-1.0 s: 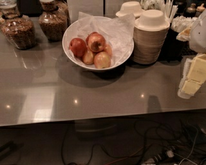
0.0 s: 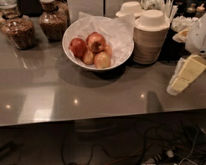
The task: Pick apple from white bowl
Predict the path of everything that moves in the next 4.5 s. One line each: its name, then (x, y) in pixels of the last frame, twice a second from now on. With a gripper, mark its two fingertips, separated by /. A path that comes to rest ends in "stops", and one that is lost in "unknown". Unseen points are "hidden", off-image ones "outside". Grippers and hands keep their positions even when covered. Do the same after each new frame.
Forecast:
red-yellow apple: (97, 43) (97, 43) (97, 43) (97, 43) (97, 43) (97, 43) (97, 43) (97, 42) (98, 42) (102, 39)
robot gripper with yellow fingers: (171, 92)/(174, 38) (144, 77)/(157, 31) (120, 60)/(139, 23) (105, 54)/(125, 20) (96, 54)/(113, 21) (93, 55)/(109, 24) (90, 55)/(105, 28) (91, 53)/(102, 32) (92, 52)/(102, 35) (97, 50)/(106, 32)

